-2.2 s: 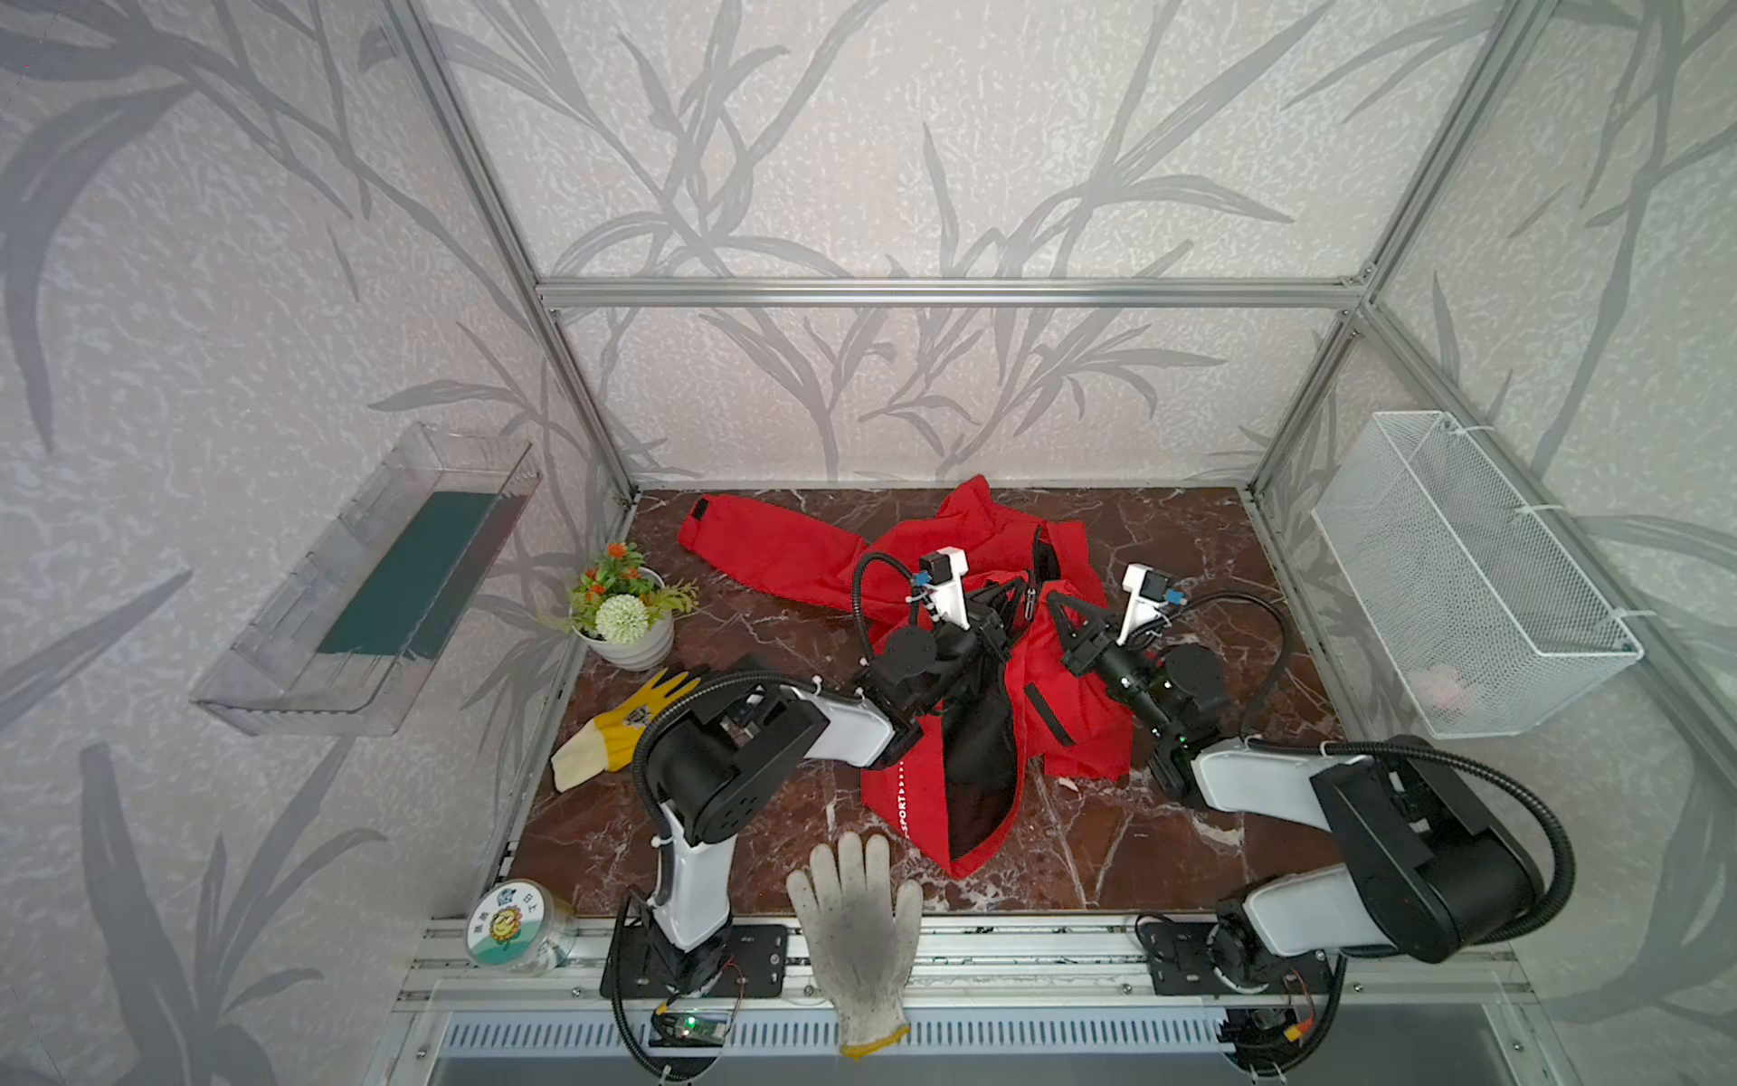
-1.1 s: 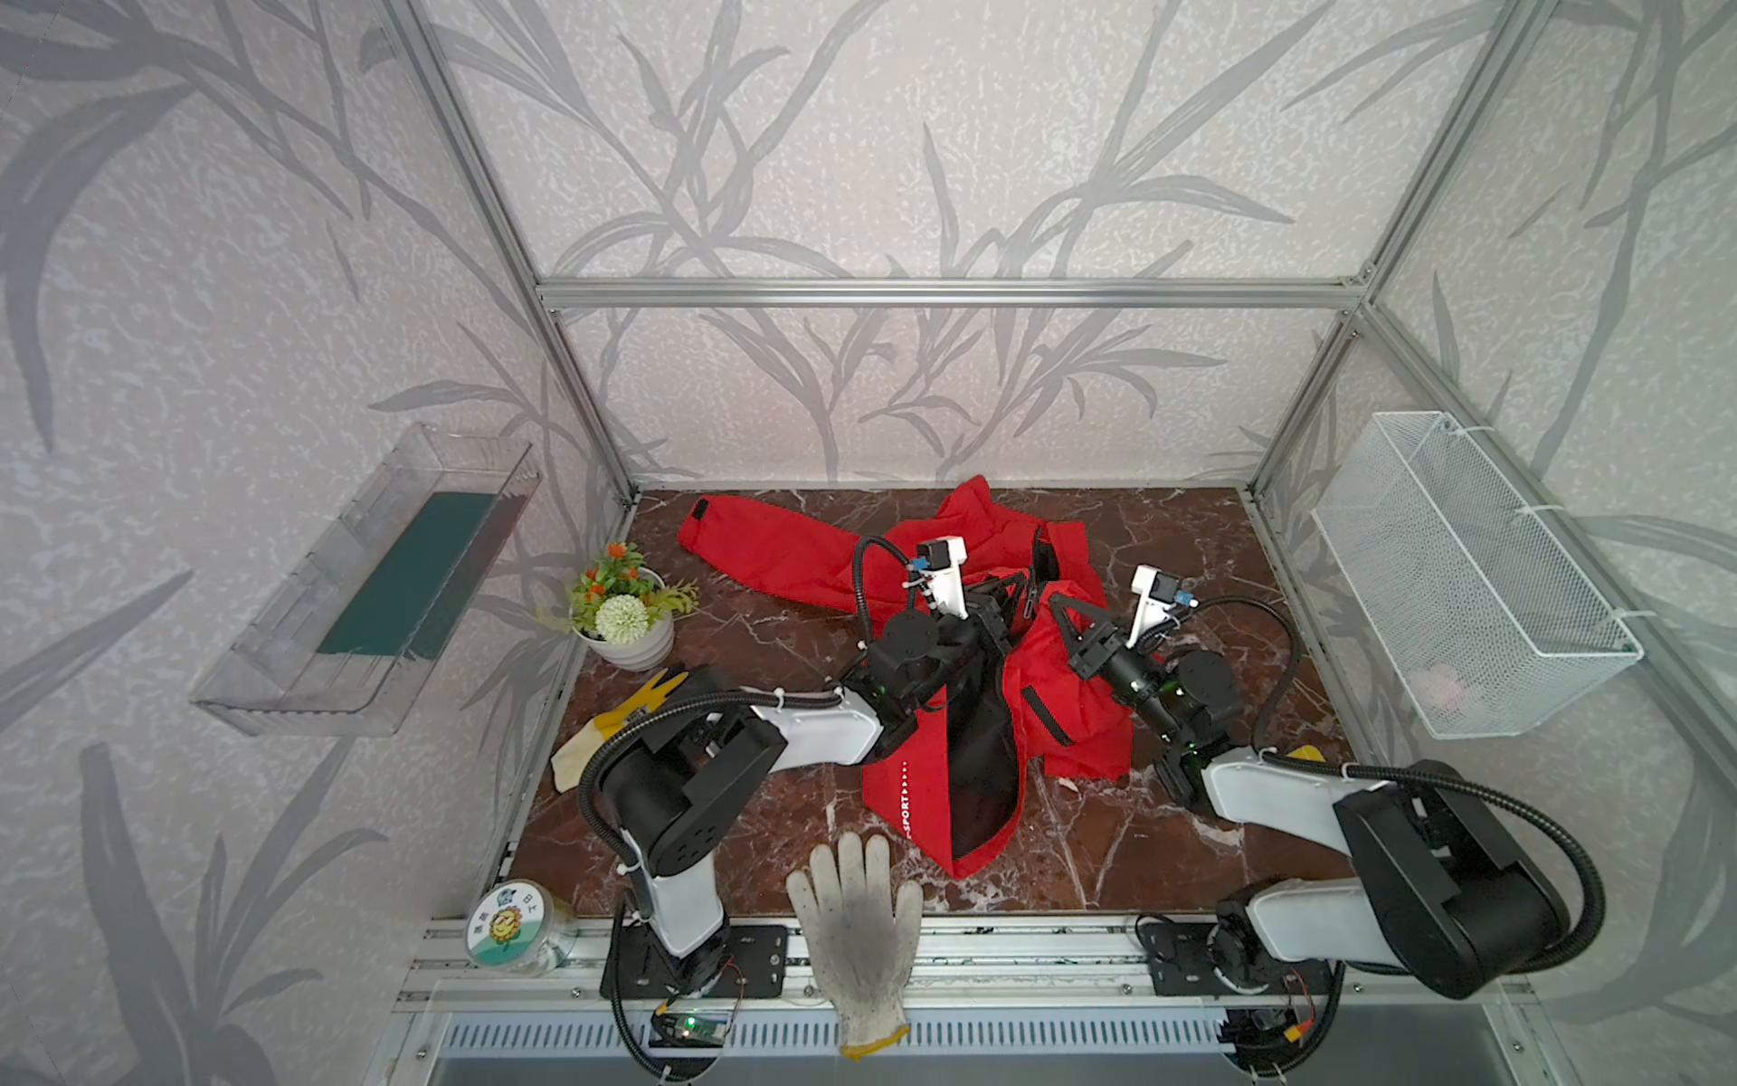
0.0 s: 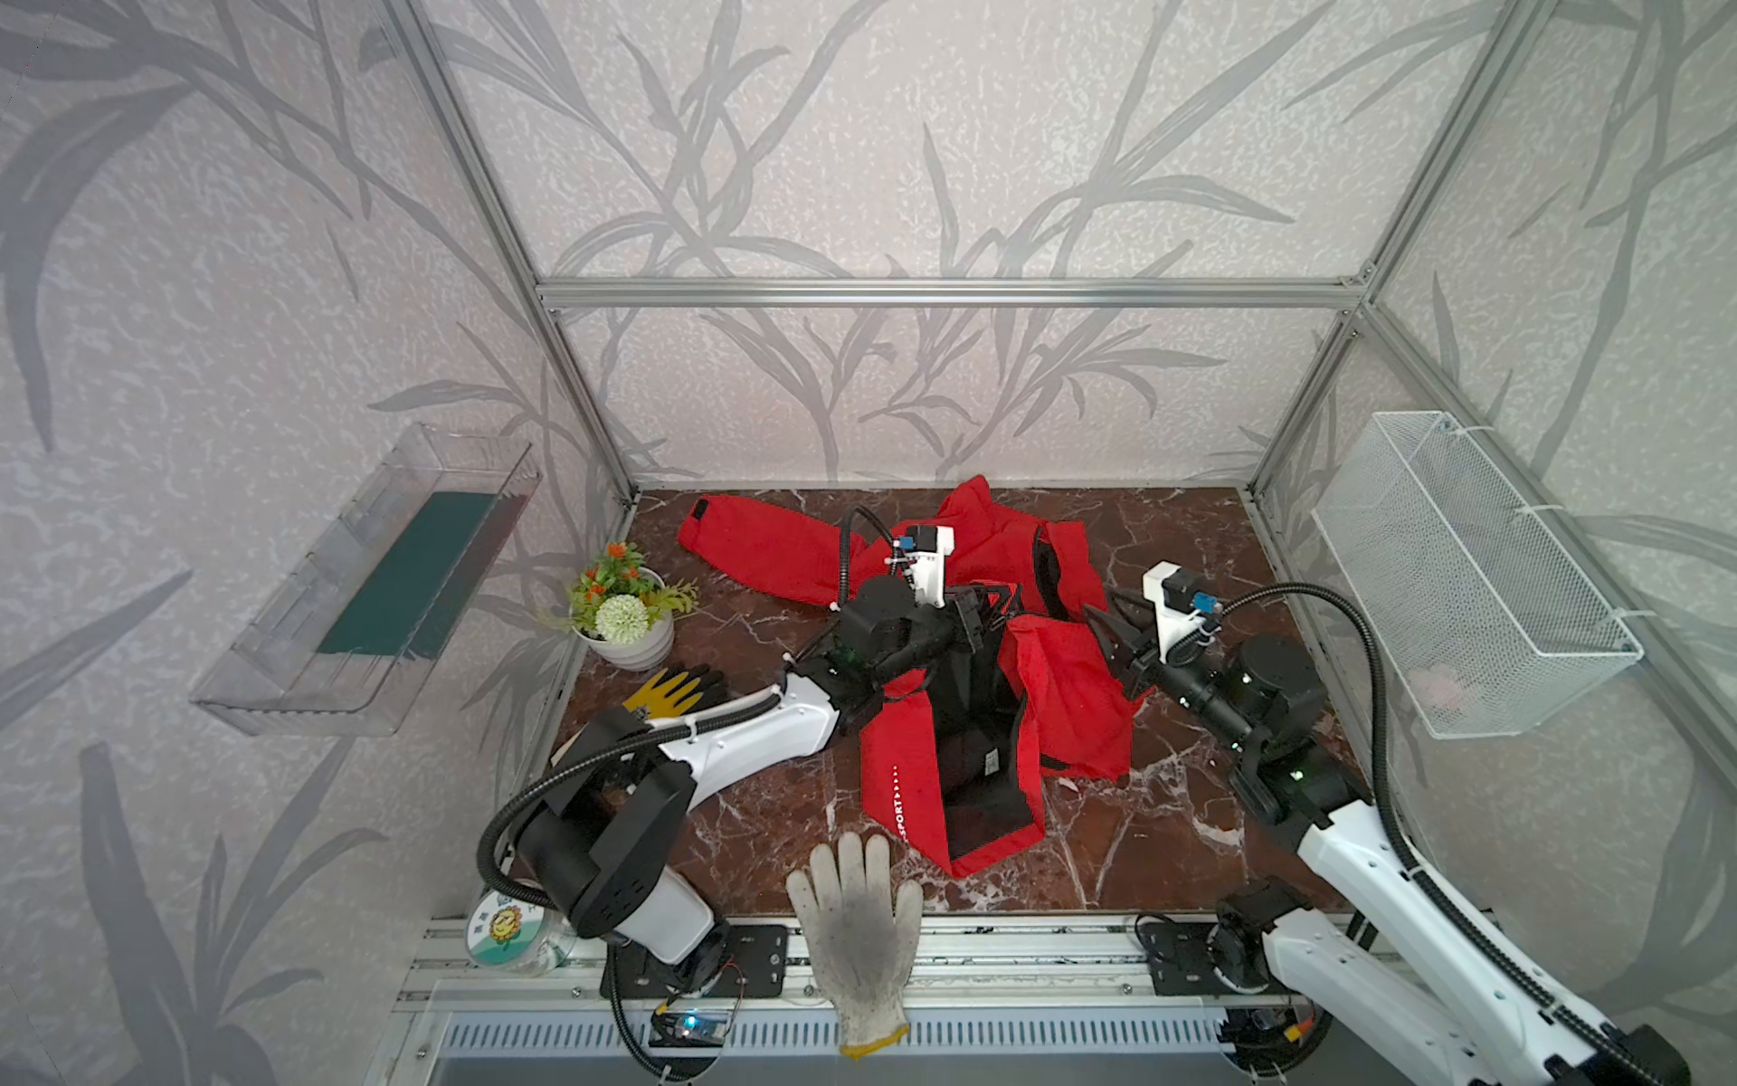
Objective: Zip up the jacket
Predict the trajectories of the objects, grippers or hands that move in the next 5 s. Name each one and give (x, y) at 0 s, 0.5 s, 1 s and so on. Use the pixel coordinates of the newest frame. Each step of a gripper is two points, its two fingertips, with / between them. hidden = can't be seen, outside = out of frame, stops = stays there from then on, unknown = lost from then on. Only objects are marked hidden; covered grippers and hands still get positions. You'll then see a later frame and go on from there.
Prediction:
left gripper: (993, 597)/(999, 608) (977, 631)/(981, 642) (965, 649)/(968, 660) (958, 649)/(961, 660) stops
right gripper: (1088, 614)/(1113, 592) (1019, 670)/(1056, 640) (971, 696)/(1015, 662) (947, 685)/(991, 654) (939, 680)/(982, 651) (942, 665)/(977, 641) (942, 659)/(971, 638) (948, 653)/(968, 639) (955, 649)/(966, 641) (961, 649)/(972, 641) (984, 643)/(995, 635)

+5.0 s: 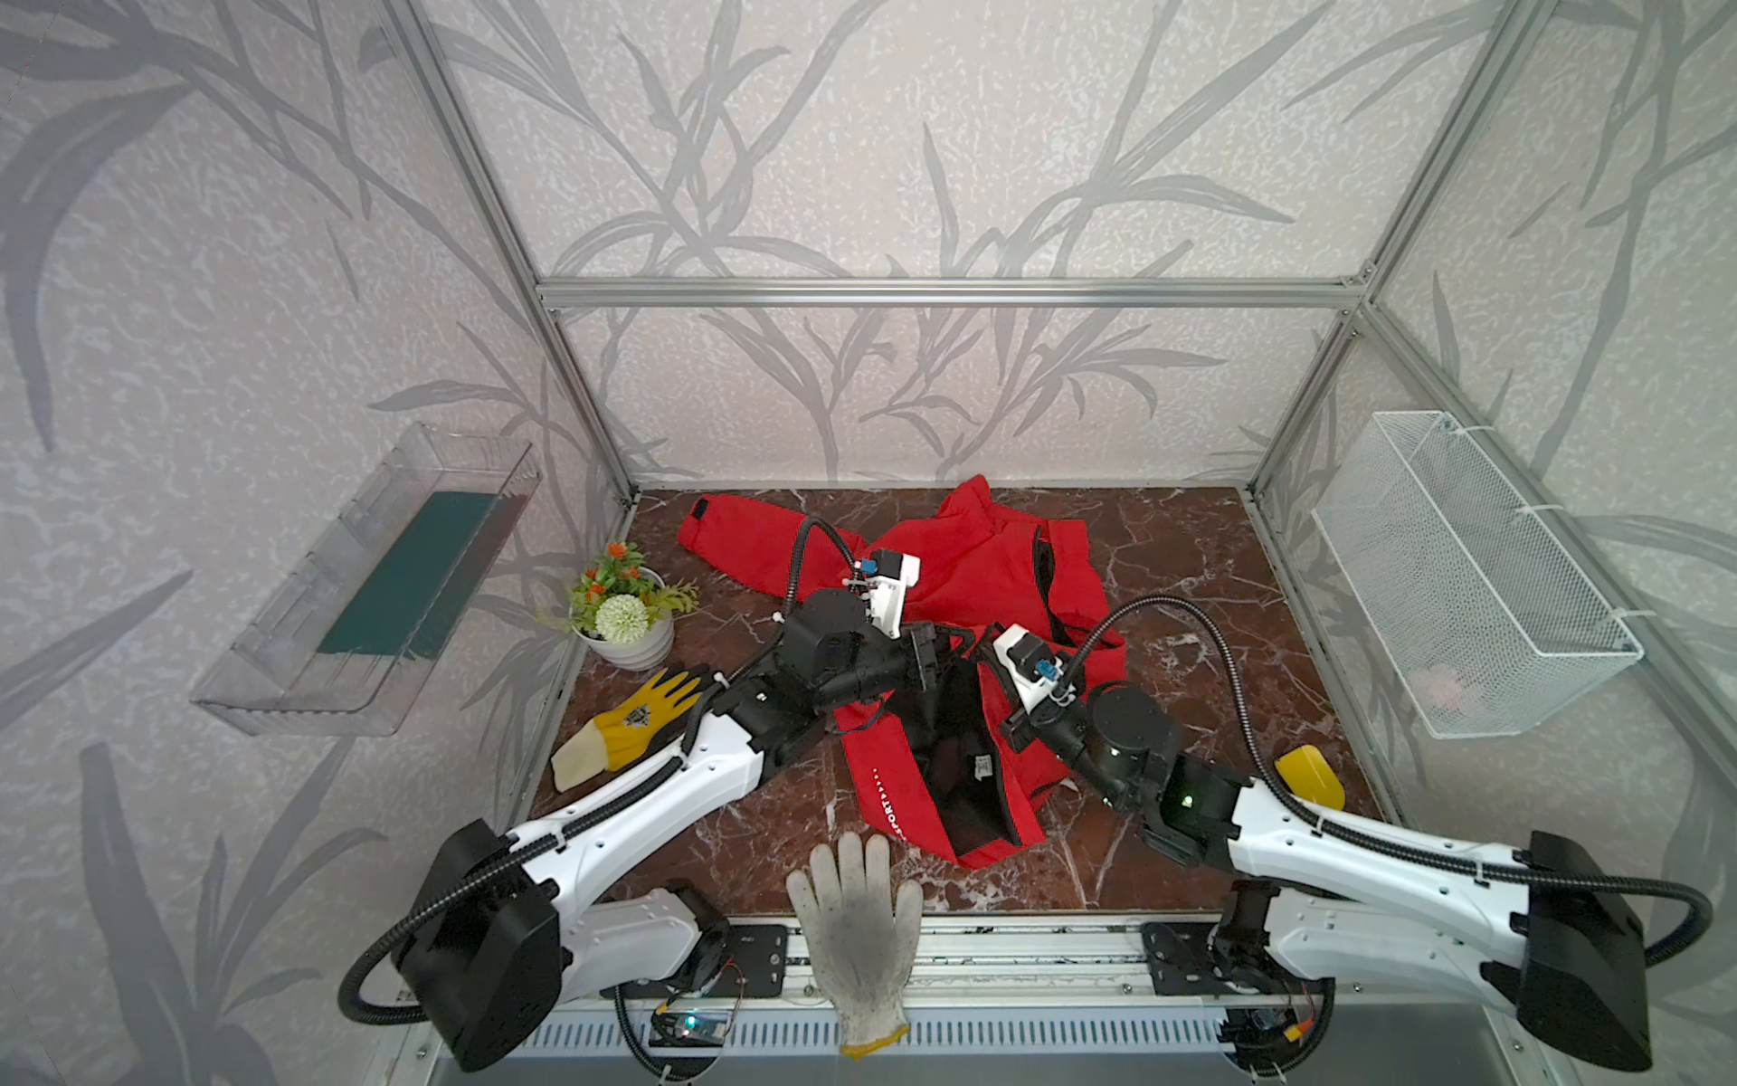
red jacket: (942, 635) (942, 638) (947, 638) (960, 504) (1011, 605) (1005, 629) (993, 630) stops
left gripper: (947, 646)/(950, 657) (937, 674)/(937, 685) (848, 590)/(848, 601) (829, 369)/(829, 382) (813, 609)/(813, 620) (784, 645)/(784, 656) (773, 646)/(773, 657) (795, 627)/(795, 668) (925, 633)/(915, 665) (923, 656)/(907, 683) (919, 671)/(900, 696)
right gripper: (982, 643)/(993, 635) (1013, 641)/(1024, 633) (1068, 562)/(1077, 554) (1102, 400)/(1111, 392) (1150, 654)/(1158, 643) (1171, 732)/(1179, 721) (1181, 706)/(1189, 695) (1191, 714)/(1205, 698) (1091, 681)/(1116, 695) (1062, 685)/(1088, 697) (1050, 709)/(1077, 719)

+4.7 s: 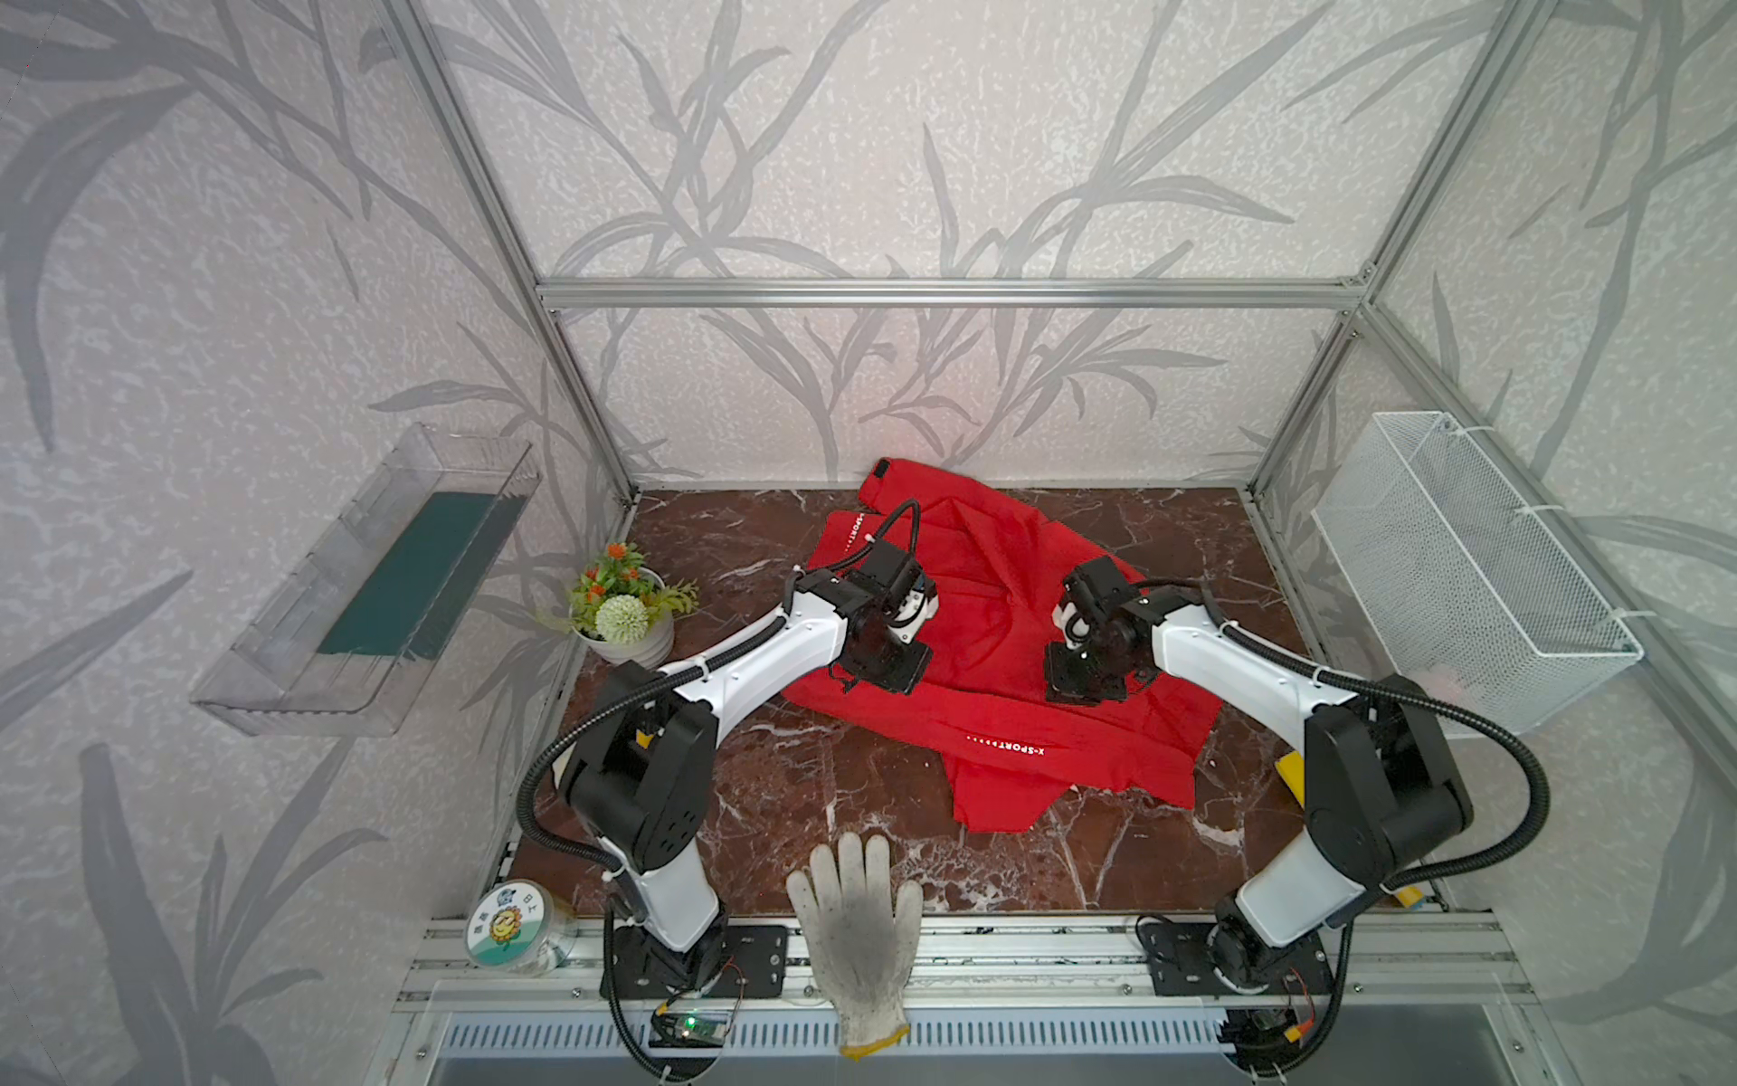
left gripper: (923, 665)/(904, 690) (916, 674)/(897, 701) (912, 696)/(894, 722) (908, 722)/(893, 745) (903, 744)/(891, 761) (915, 766)/(904, 780) (954, 778)/(939, 798) (937, 751)/(922, 776) (904, 715)/(890, 745) (866, 696)/(849, 731) (912, 730)/(891, 757)
right gripper: (1050, 687)/(1077, 698) (1050, 723)/(1077, 734) (1049, 744)/(1073, 754) (1046, 755)/(1068, 763) (1047, 756)/(1065, 763) (1060, 766)/(1076, 773) (1058, 752)/(1077, 765) (1069, 757)/(1088, 769) (1085, 771)/(1104, 780) (1083, 760)/(1100, 768) (1088, 747)/(1103, 759)

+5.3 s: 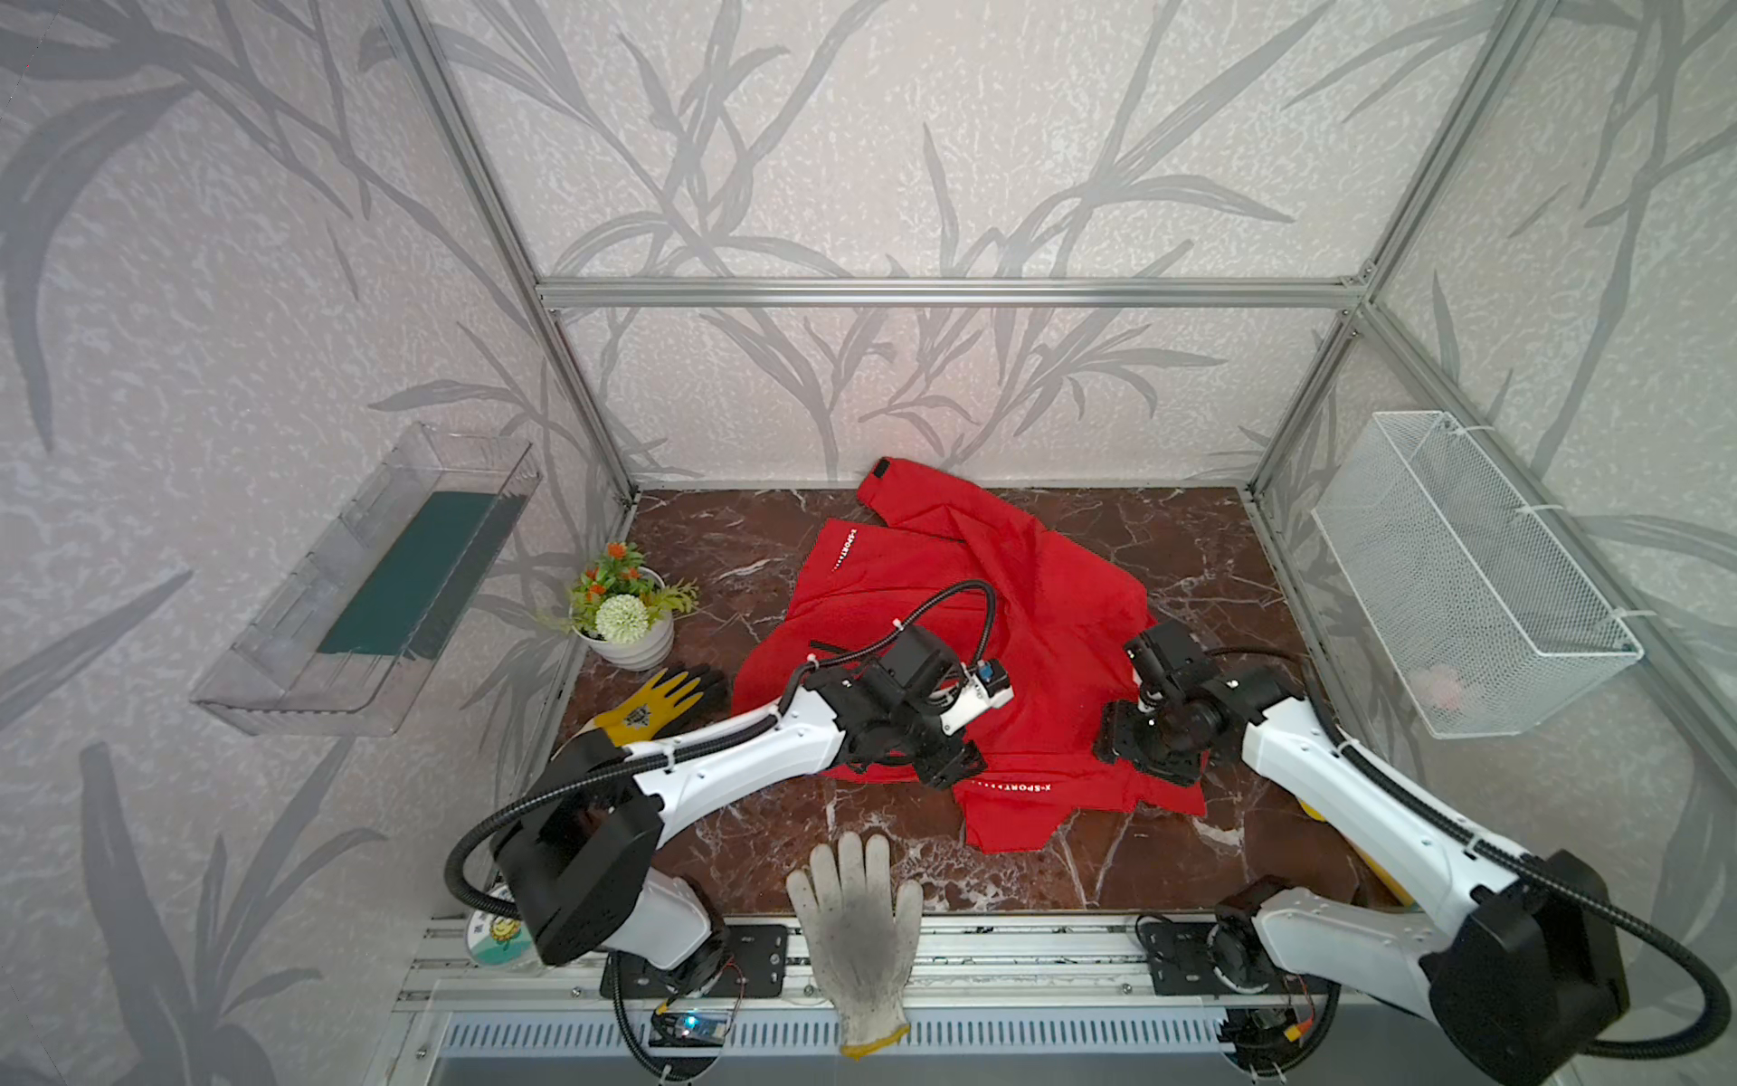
red jacket: (974, 657) (972, 657) (972, 657) (972, 655) (969, 649) (931, 644) stops
left gripper: (974, 768)/(953, 785) (980, 776)/(958, 790) (974, 771)/(953, 785) (974, 769)/(952, 782) (970, 762)/(948, 775) (951, 787)/(927, 800) (964, 823)/(942, 831) stops
right gripper: (1099, 744)/(1113, 760) (1118, 760)/(1132, 774) (1110, 757)/(1126, 771) (1103, 751)/(1123, 774) (1077, 726)/(1112, 781) (1071, 676)/(1098, 735) (1099, 707)/(1123, 758) (1094, 722)/(1116, 760) stops

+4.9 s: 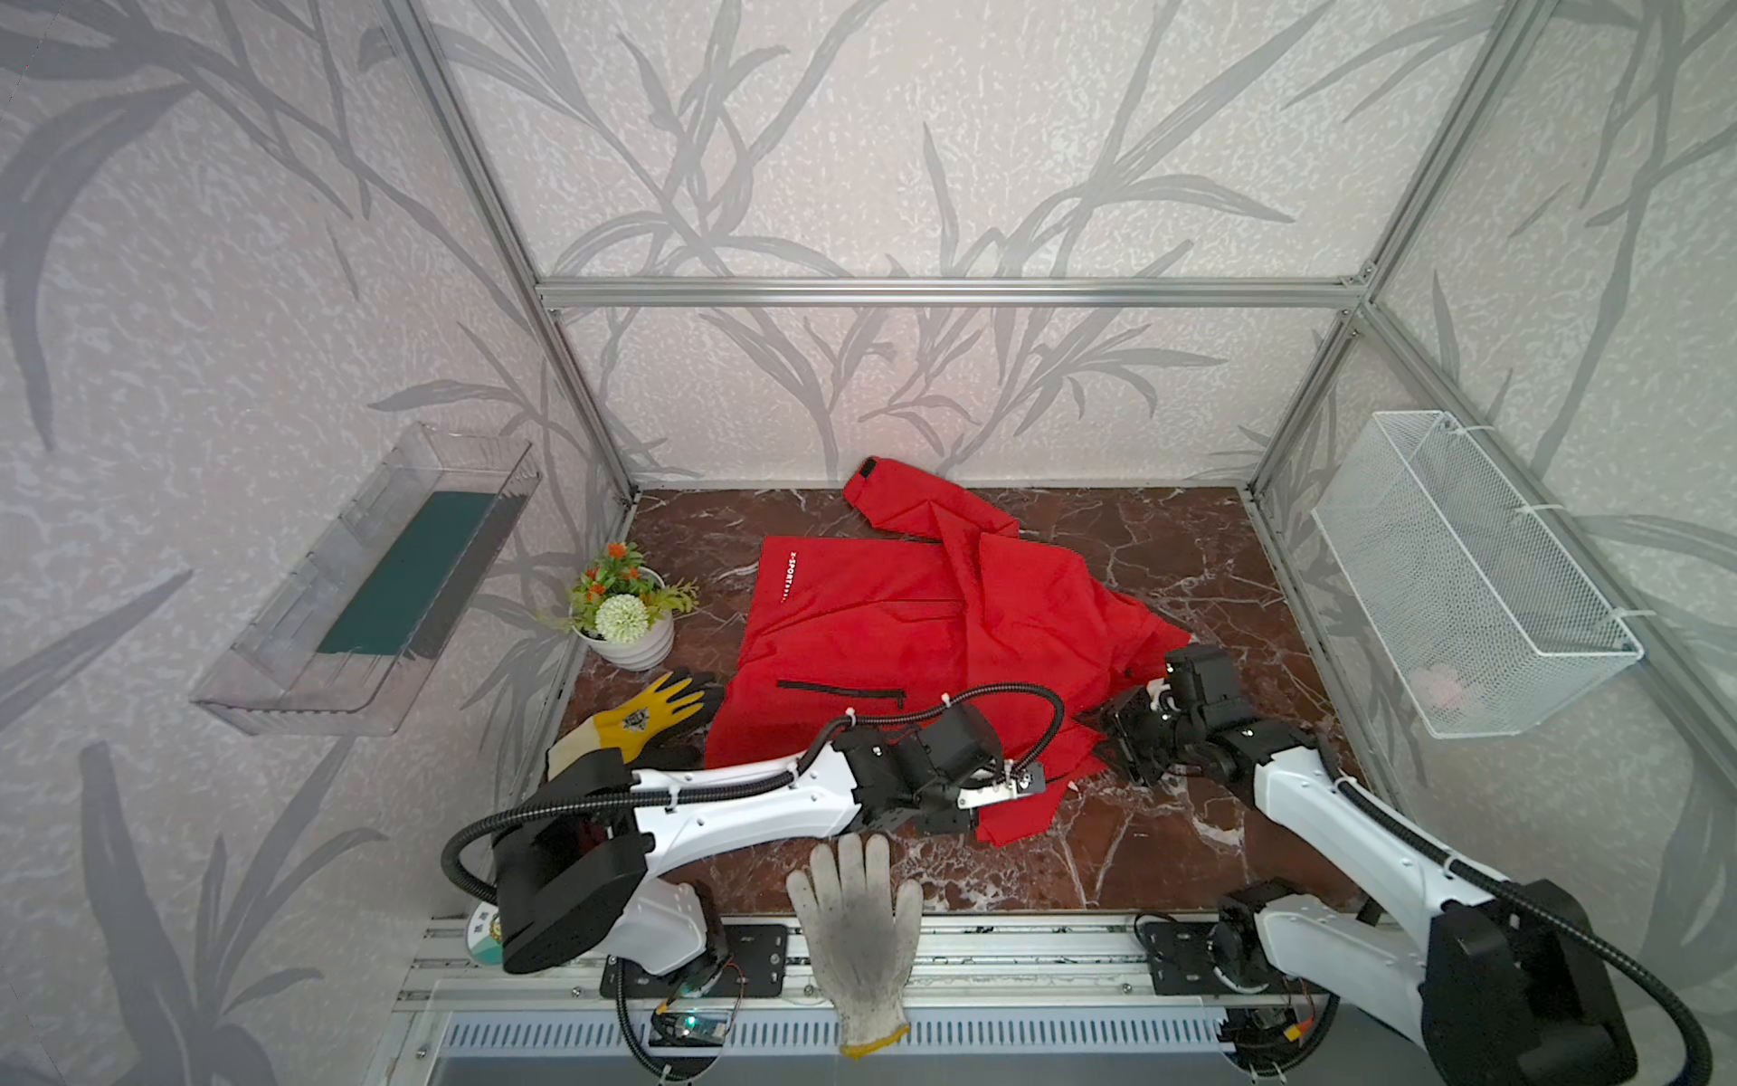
left gripper: (961, 825)/(939, 834) (961, 830)/(939, 839) (961, 836)/(940, 844) (963, 852)/(941, 860) (972, 853)/(946, 860) (1028, 763)/(996, 777) (1038, 769)/(1003, 780) (1045, 752)/(1010, 763) (1049, 756)/(1013, 766) (1057, 783)/(1022, 792) (1045, 784)/(1008, 796)
right gripper: (1083, 714)/(1102, 755) (1085, 719)/(1102, 755) (1085, 724)/(1102, 757) (1084, 729)/(1103, 766) (1094, 721)/(1113, 772) (1124, 758)/(1141, 792) (1129, 763)/(1145, 796) (1129, 766)/(1145, 798) (1129, 765)/(1145, 797) (1125, 760)/(1141, 791) (1116, 733)/(1136, 766)

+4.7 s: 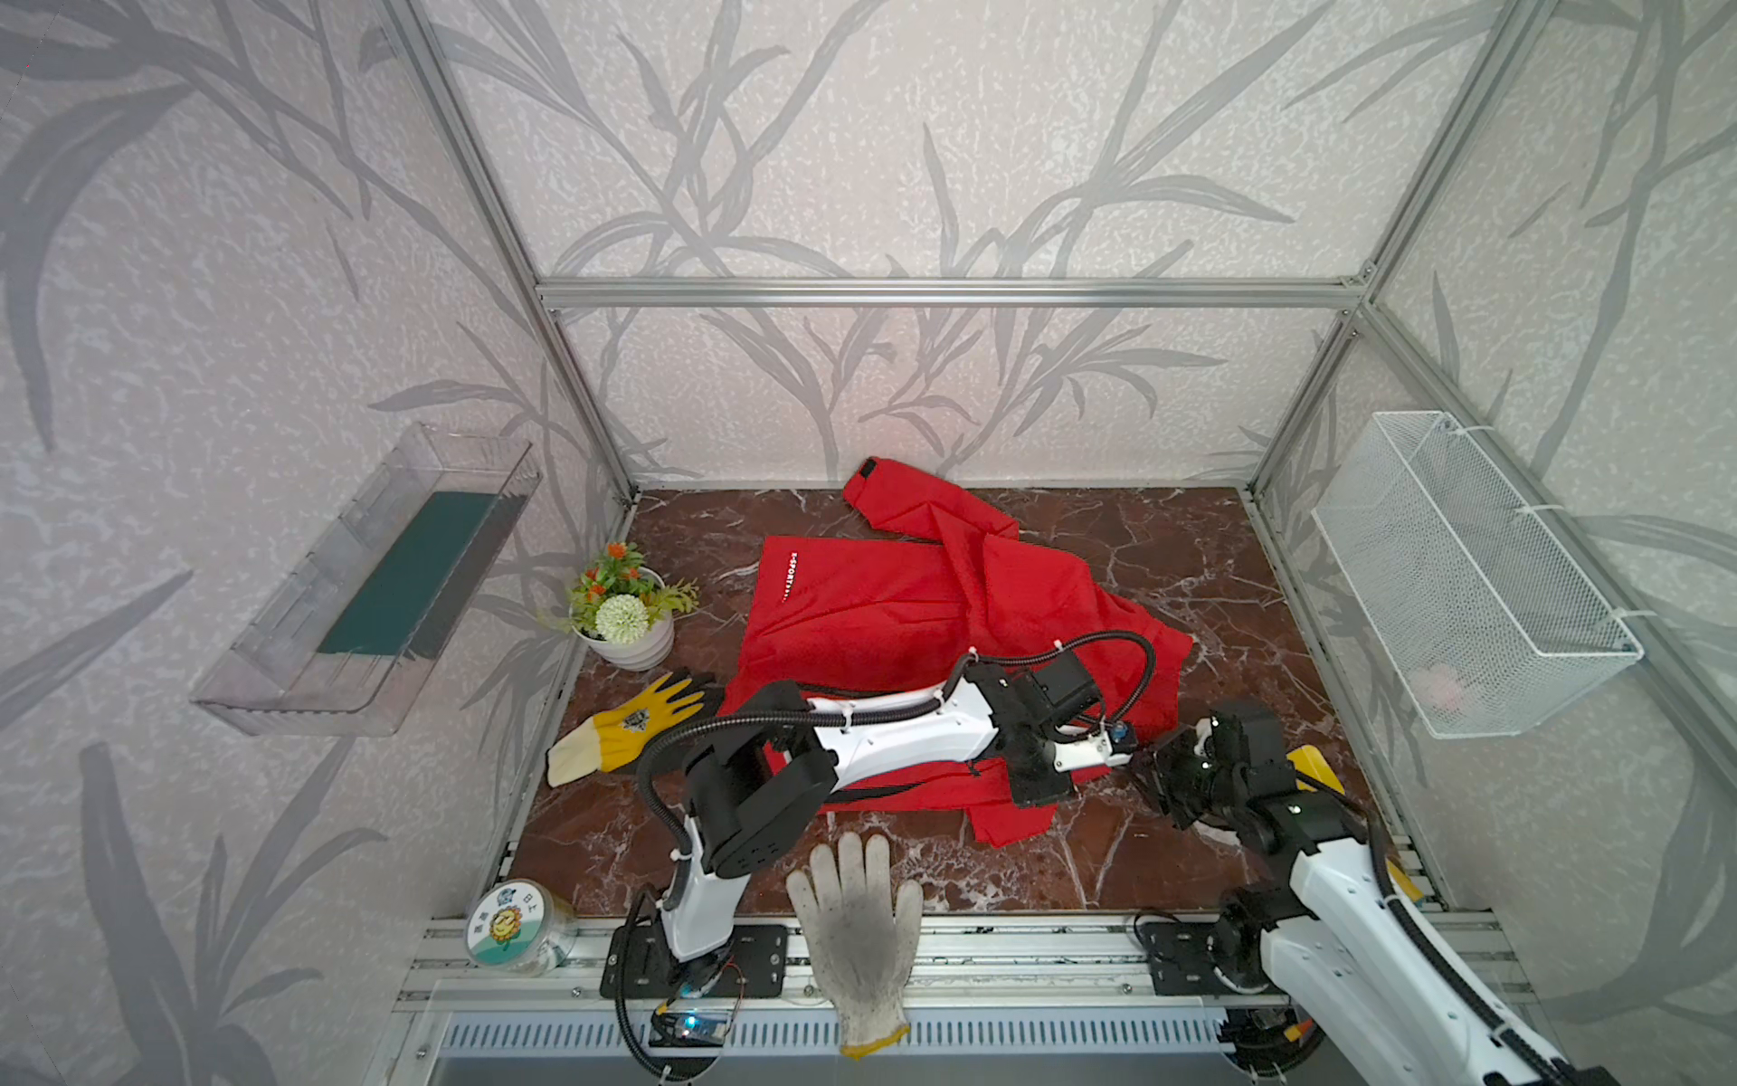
left gripper: (1061, 795)/(1026, 804) (1030, 774)/(992, 789) (966, 741)/(934, 766) (967, 745)/(935, 769) (981, 764)/(948, 786) (993, 780)/(958, 801) (980, 772)/(946, 791) (966, 764)/(934, 783) (973, 777)/(940, 795) (982, 791)/(951, 806) (984, 801)/(959, 814)
right gripper: (1124, 757)/(1140, 787) (1109, 712)/(1133, 747) (1051, 726)/(1080, 753) (1056, 740)/(1082, 764) (1063, 760)/(1077, 776) (1053, 763)/(1064, 773) (1038, 762)/(1046, 770) stops

